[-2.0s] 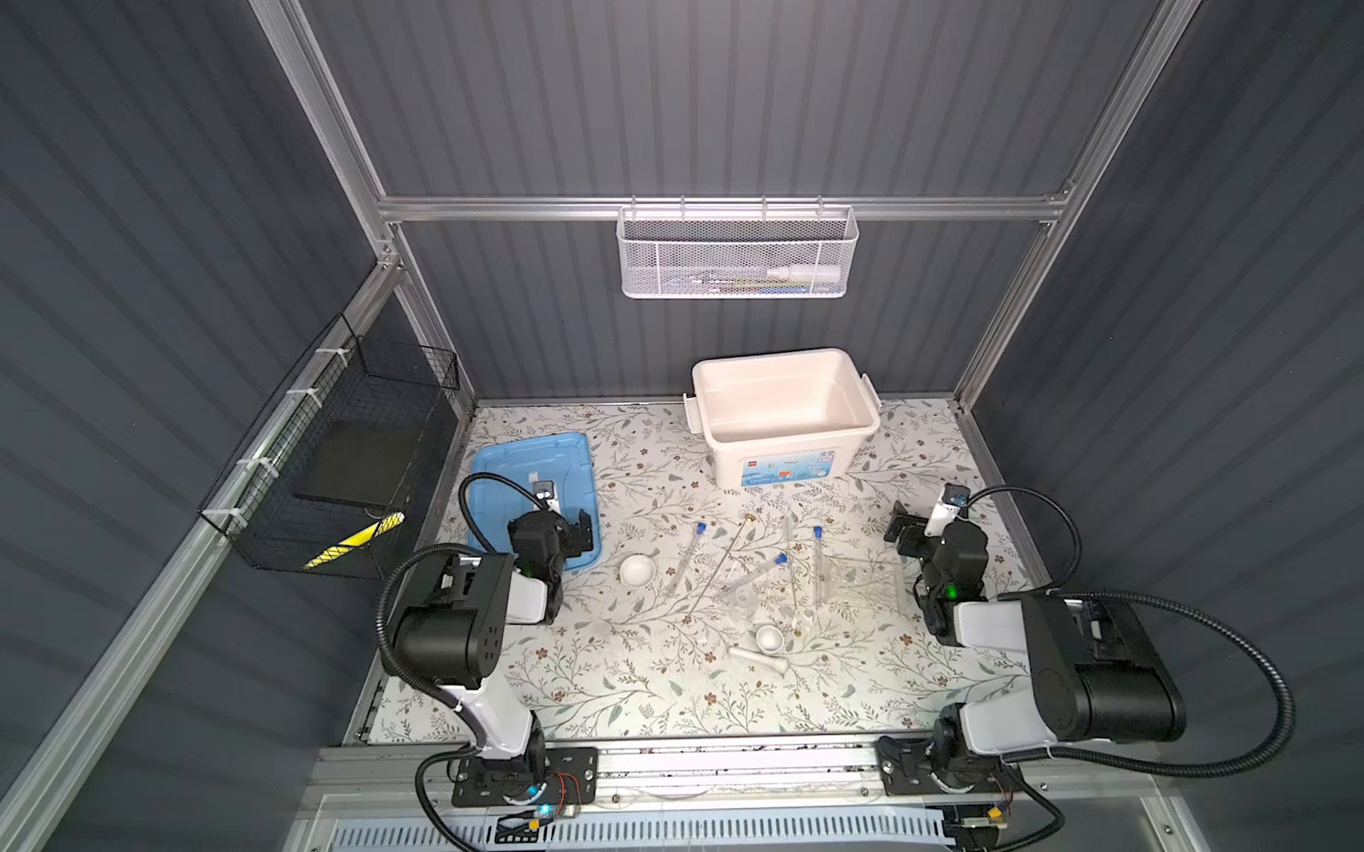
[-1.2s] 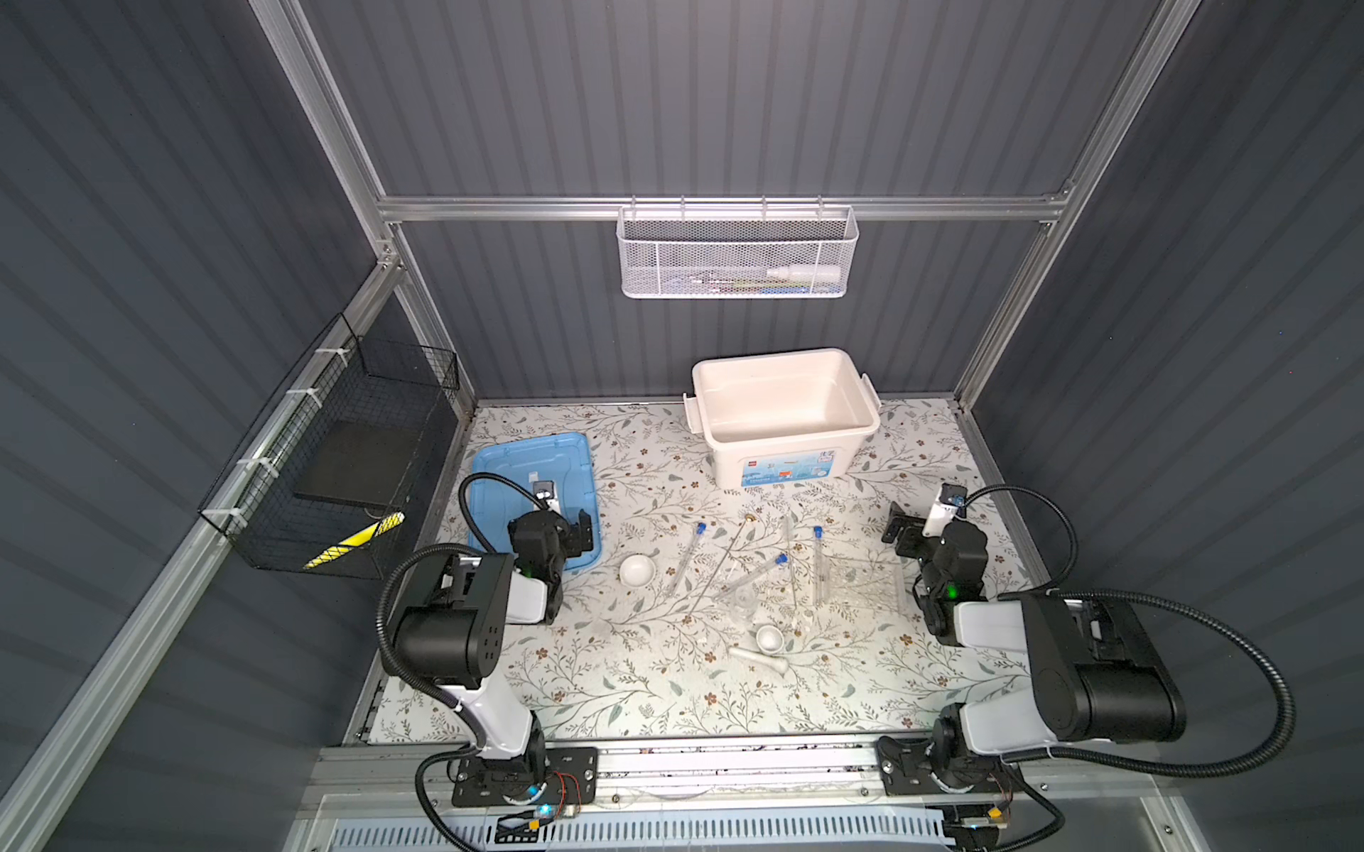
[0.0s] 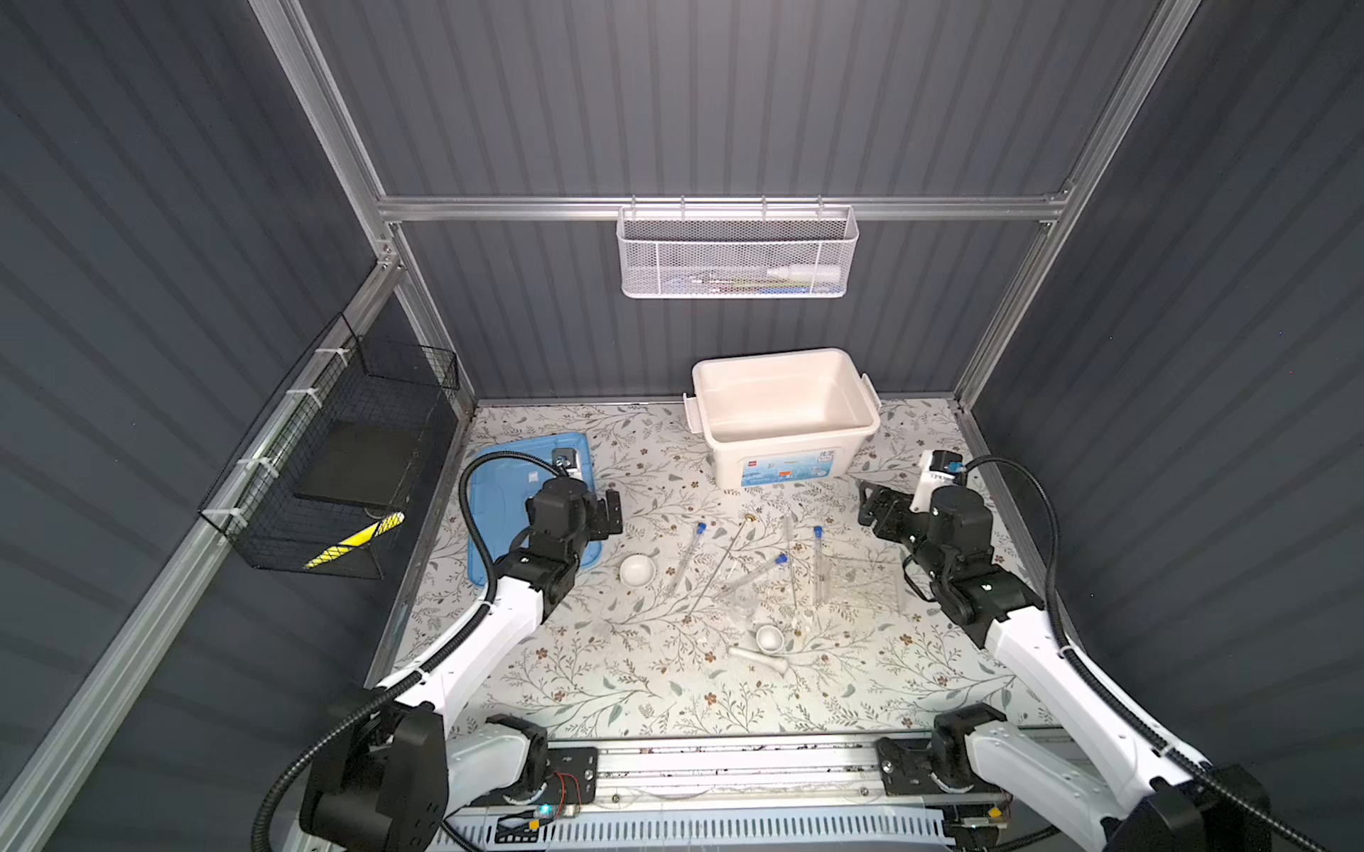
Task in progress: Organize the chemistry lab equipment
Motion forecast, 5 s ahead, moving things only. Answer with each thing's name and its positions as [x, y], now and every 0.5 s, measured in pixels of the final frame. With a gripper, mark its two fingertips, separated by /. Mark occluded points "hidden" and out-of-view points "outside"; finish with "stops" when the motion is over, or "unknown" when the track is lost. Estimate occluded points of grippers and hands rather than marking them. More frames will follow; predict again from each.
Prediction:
robot's left gripper: [554, 497]/[609, 493] [606, 522]/[655, 530] [648, 527]/[690, 540] [662, 538]/[697, 550] [670, 549]/[697, 561] [672, 556]/[697, 567] stops
robot's right gripper: [864, 485]/[908, 496] [841, 494]/[884, 506] [839, 500]/[882, 512] [835, 506]/[880, 517] [834, 507]/[881, 518] [834, 508]/[881, 520] [834, 509]/[881, 520] [834, 510]/[881, 522] [818, 515]/[862, 526] [798, 517]/[835, 527] [798, 516]/[835, 526]

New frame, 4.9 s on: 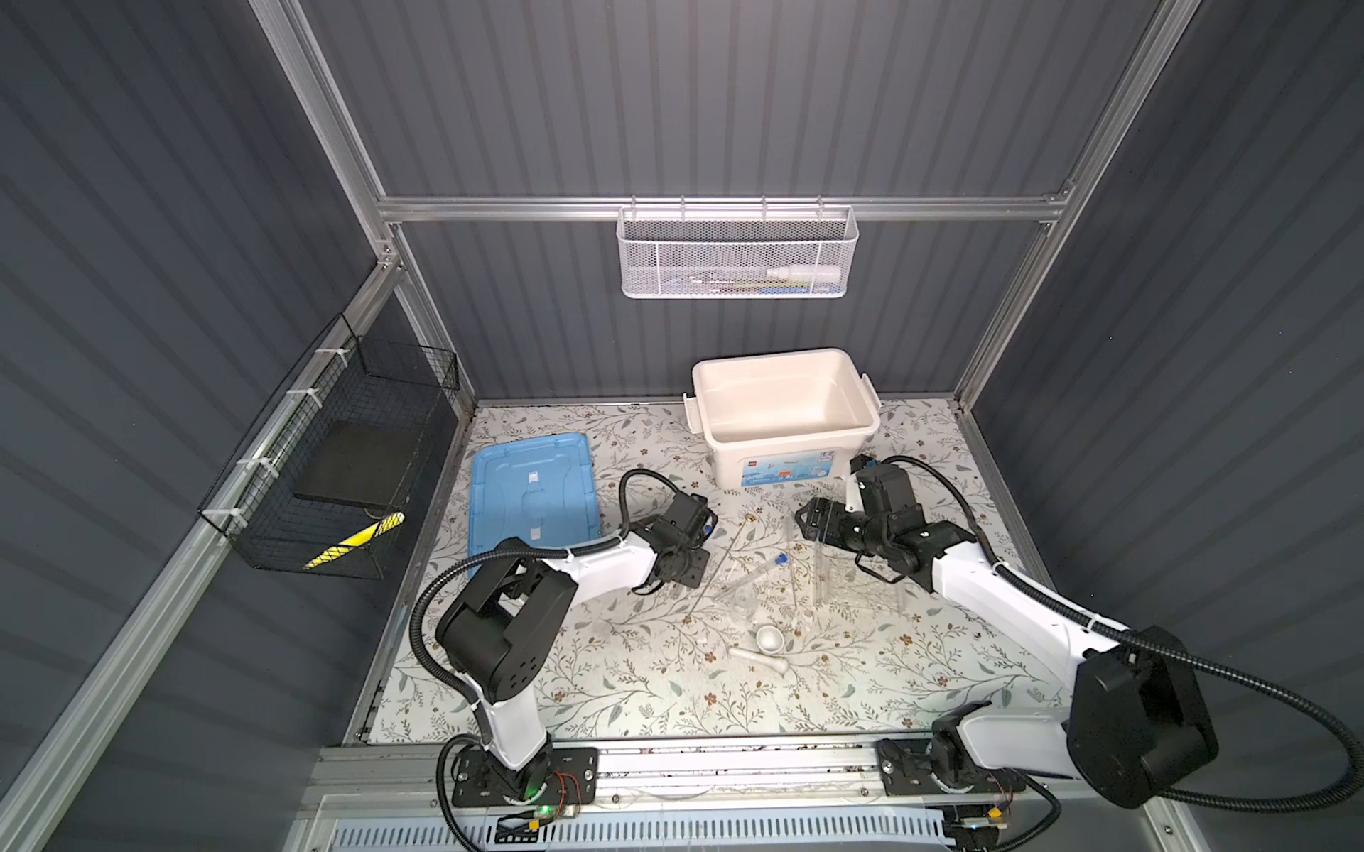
blue-capped test tube: hidden hidden hidden hidden [711, 536] [741, 528] [754, 526] [760, 526] [764, 526] [775, 524] [817, 521]
robot's left gripper: [680, 559]/[696, 566] [677, 567]/[692, 573] [679, 572]/[688, 576] [686, 572]/[691, 574] [702, 556]/[708, 559] [737, 546]/[742, 549] [746, 546]/[751, 550] [750, 547]/[755, 551] [750, 548]/[756, 552] [744, 546]/[759, 557] [730, 538]/[758, 555]
robot's right gripper: [798, 515]/[835, 525] [798, 517]/[835, 527] [798, 518]/[836, 528] [795, 516]/[832, 526] [776, 512]/[810, 525] [768, 512]/[794, 526] [772, 500]/[788, 513] [771, 501]/[781, 510] [774, 502]/[780, 507] [779, 506]/[783, 509] [825, 486]/[830, 488]

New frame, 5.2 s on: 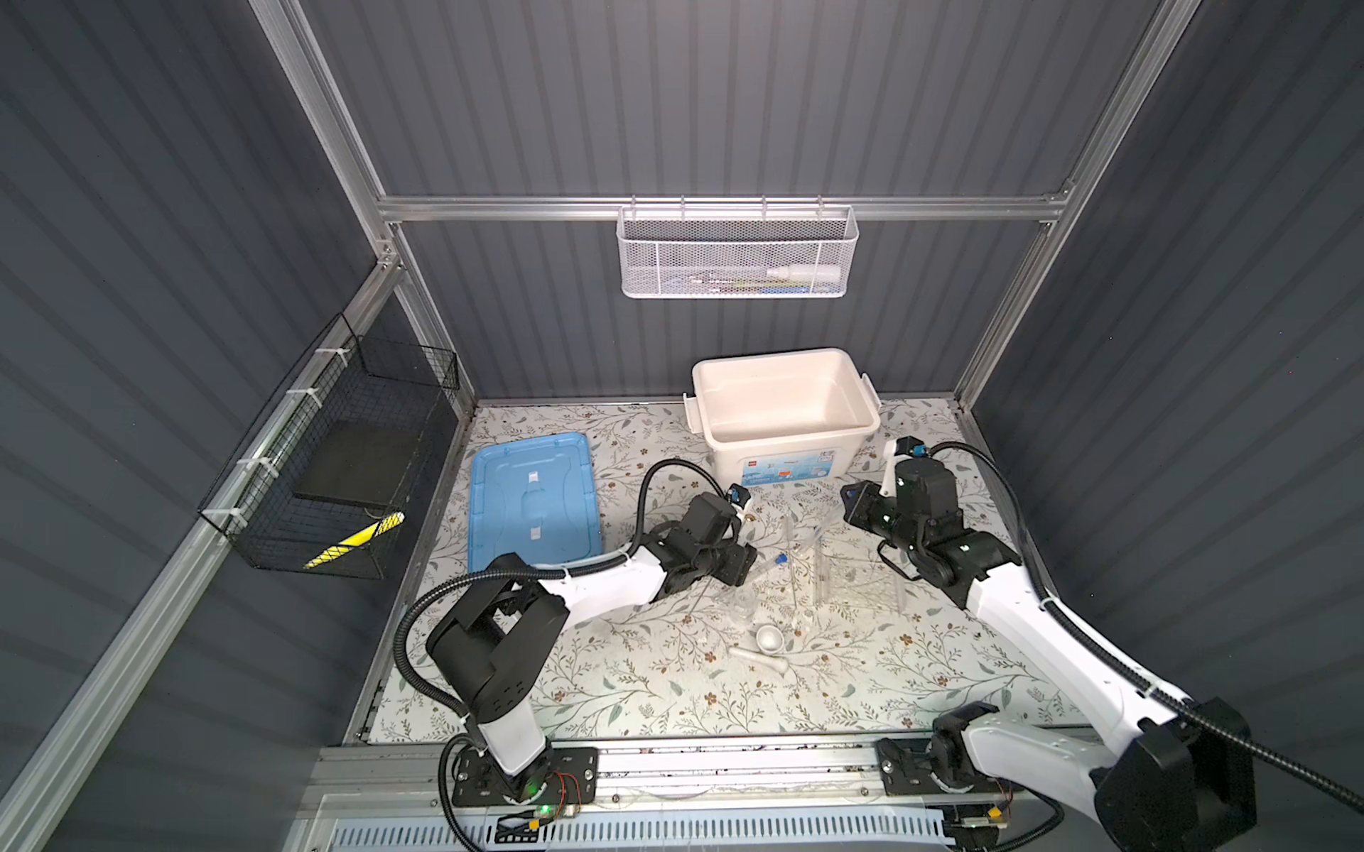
blue-capped test tube: [840, 520] [870, 532] hidden hidden hidden hidden hidden [840, 558] stops
robot's right gripper: [845, 489]/[851, 492] [868, 497]/[875, 499] [868, 501]/[875, 502] [857, 505]/[865, 506] [856, 510]/[864, 510] [855, 511]/[863, 512] [857, 512]/[865, 512] [851, 518]/[858, 519] [848, 524]/[857, 524] [848, 526]/[860, 527] [842, 524]/[877, 527]

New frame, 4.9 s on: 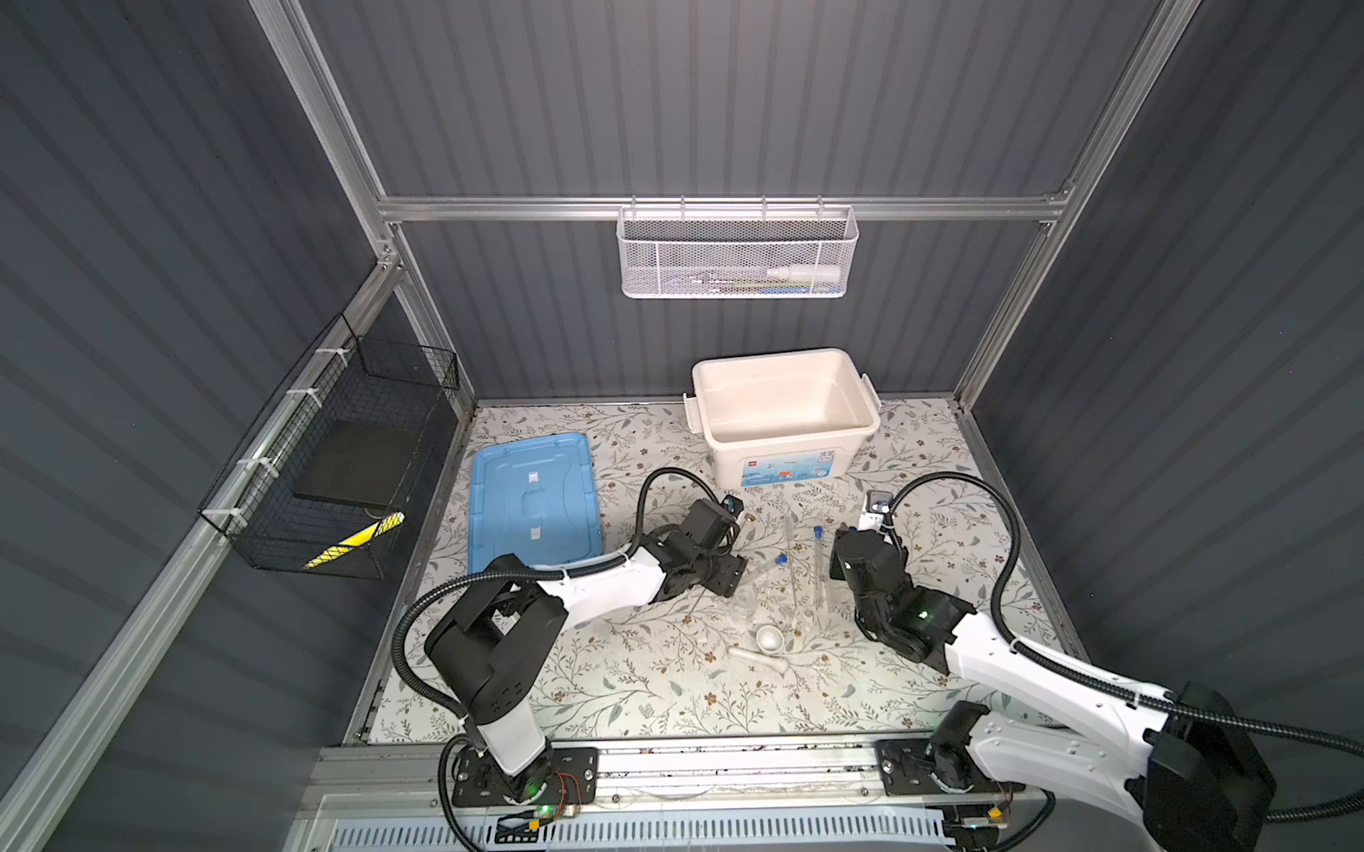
robot's right gripper: [844, 524]/[873, 527] [854, 513]/[897, 519] [856, 514]/[900, 521] [858, 511]/[906, 521] [861, 511]/[910, 522] stops

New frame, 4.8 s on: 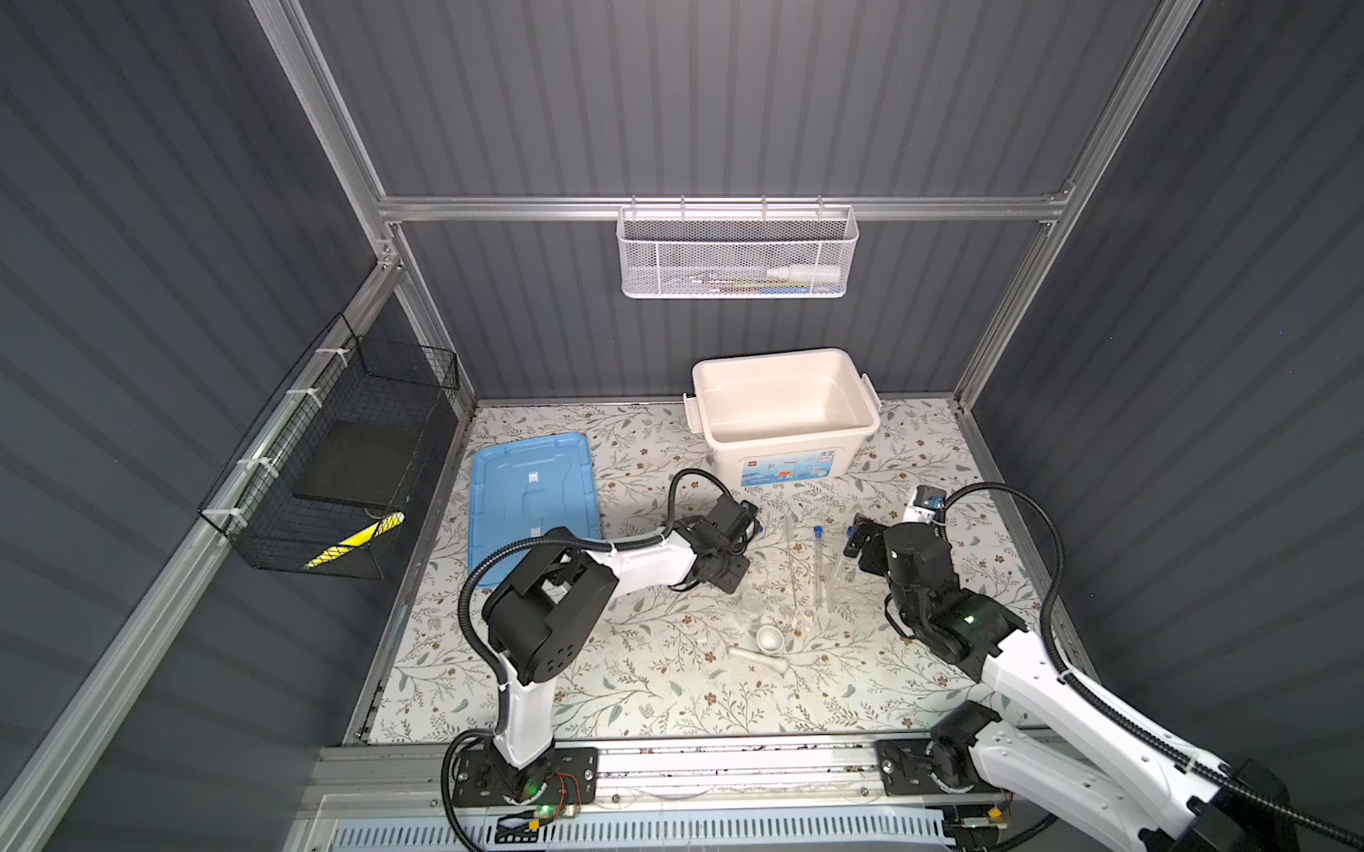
blue-capped test tube: hidden hidden [742, 550] [748, 541] [764, 528] [783, 518] [804, 507] [810, 508] [817, 509] [829, 507] [854, 506]
robot's left gripper: [724, 563]/[733, 569] [727, 564]/[732, 567] [730, 564]/[735, 567] [739, 553]/[744, 556] [753, 538]/[757, 541] [772, 524]/[777, 528] [788, 524]/[792, 528] [798, 522]/[802, 526] [800, 525]/[804, 529] [794, 514]/[811, 530] [777, 516]/[802, 537]
robot's right gripper: [859, 516]/[914, 531] [859, 516]/[914, 531] [850, 513]/[904, 526] [844, 495]/[891, 507] [844, 489]/[875, 504] [834, 490]/[853, 505] [828, 485]/[841, 498] [828, 485]/[835, 493] [830, 491]/[834, 496] [838, 486]/[842, 491] [874, 478]/[881, 483]

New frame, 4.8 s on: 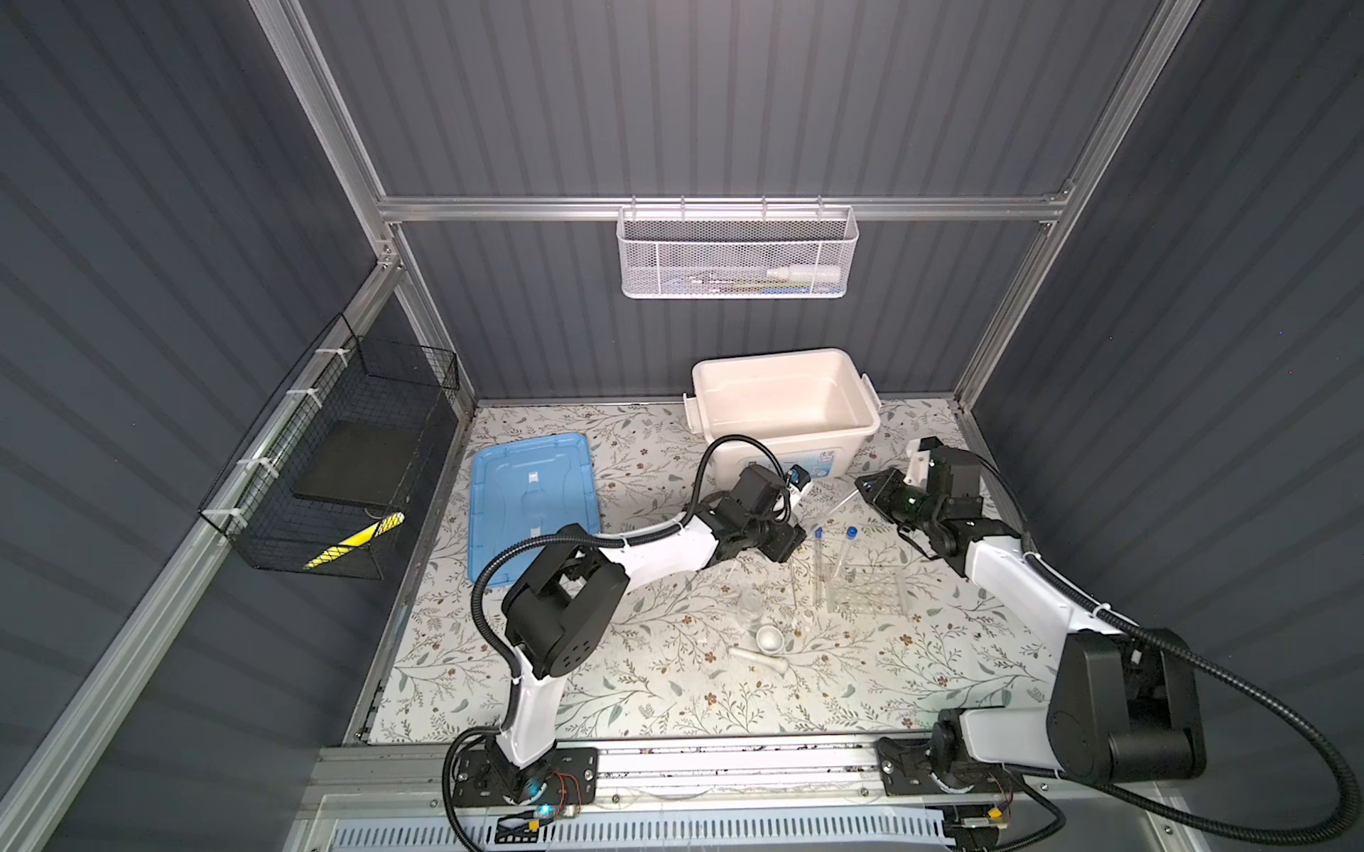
blue-capped test tube: [842, 503] [871, 511] [895, 518] hidden hidden hidden hidden hidden hidden hidden hidden
robot's right gripper: [858, 481]/[863, 486] [897, 479]/[904, 484] [907, 486]/[917, 490] [892, 509]/[902, 512] [890, 518]/[899, 520] [883, 518]/[893, 520] stops

